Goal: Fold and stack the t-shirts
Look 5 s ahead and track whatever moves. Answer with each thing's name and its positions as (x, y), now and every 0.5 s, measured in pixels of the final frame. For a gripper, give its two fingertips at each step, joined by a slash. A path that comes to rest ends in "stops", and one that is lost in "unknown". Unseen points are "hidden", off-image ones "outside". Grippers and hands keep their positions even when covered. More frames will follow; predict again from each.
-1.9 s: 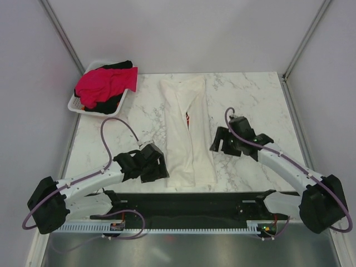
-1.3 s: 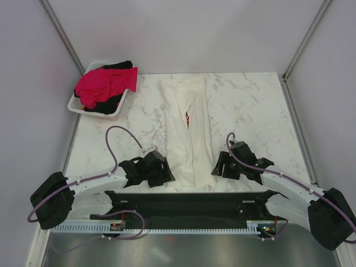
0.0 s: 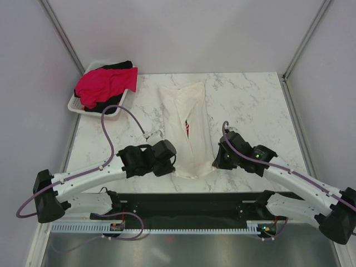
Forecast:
white t-shirt: (187, 130) (186, 122) (186, 119) (186, 118) (186, 118) (186, 118) (186, 118) (186, 118) (186, 118) (186, 119) (184, 127)
robot's left gripper: (174, 169)/(174, 169) (166, 138)/(166, 138) (166, 125)/(166, 125) (150, 117)/(160, 113) (147, 138)/(158, 135) (133, 149)/(144, 147) (135, 153)/(149, 149) (154, 154)/(165, 149) (161, 154)/(169, 149) (168, 152)/(170, 150) (170, 159)/(170, 159)
robot's right gripper: (214, 164)/(214, 164) (214, 134)/(214, 134) (210, 122)/(210, 122) (203, 101)/(216, 103) (189, 130)/(200, 129) (184, 129)/(194, 127) (190, 105)/(203, 104) (207, 149)/(220, 151) (207, 148)/(213, 150) (207, 150)/(209, 151) (211, 156)/(211, 156)

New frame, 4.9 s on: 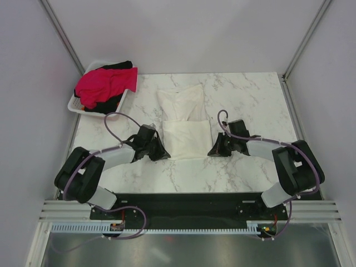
white t-shirt: (185, 123) (183, 143) (183, 144) (182, 139) (180, 134) (179, 132) (180, 132) (186, 134) (192, 139) stops
robot's left gripper: (170, 156)/(170, 156) (169, 174)/(169, 174) (164, 157)/(164, 157) (156, 133)/(156, 133) (156, 120)/(156, 120) (146, 109)/(156, 106) (164, 135)/(172, 132) (159, 146)/(167, 144) (105, 118)/(117, 109) (95, 125)/(104, 116) (93, 120)/(101, 110)
robot's right gripper: (210, 154)/(210, 154) (216, 164)/(216, 164) (218, 147)/(218, 147) (207, 125)/(207, 125) (201, 115)/(201, 115) (200, 107)/(212, 111) (182, 136)/(189, 138) (198, 148)/(206, 151) (205, 144)/(219, 145) (208, 150)/(223, 151) (211, 159)/(226, 159)

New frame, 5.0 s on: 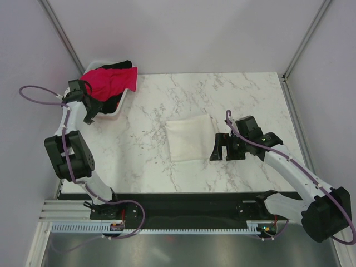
white t-shirt: (192, 139) (192, 139) (192, 139) (192, 139) (192, 139) (192, 139) (192, 139) (192, 139) (192, 139) (188, 134) (168, 114)
white laundry basket with red and black clothes: (102, 89) (104, 91) (106, 122) (105, 138) (105, 142) (101, 145) (89, 156) (93, 153) (95, 150) stops
robot's left gripper: (93, 120)/(101, 110) (99, 117)/(100, 115) (99, 152)/(100, 149) (87, 167)/(91, 146) (139, 110)/(153, 98) (134, 107)/(148, 100) (100, 112)/(114, 102) (110, 98)/(126, 89) (152, 119)/(168, 117) (169, 129)/(172, 129) (151, 94)/(151, 94)
robot's right gripper: (211, 159)/(226, 159) (211, 160)/(226, 159) (207, 156)/(222, 156) (206, 157)/(221, 157) (208, 160)/(223, 160) (215, 164)/(230, 164) (207, 156)/(222, 156) (207, 151)/(222, 152) (209, 153)/(225, 153) (213, 161)/(229, 161) (214, 163)/(230, 163)

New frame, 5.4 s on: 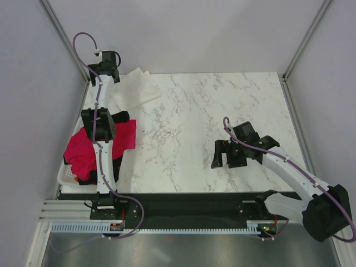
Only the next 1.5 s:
white t-shirt: (132, 91) (132, 91) (119, 92) (113, 91)
robot's left gripper: (96, 84)/(112, 81) (137, 81)/(152, 79) (119, 97)/(133, 93) (105, 91)/(120, 86)

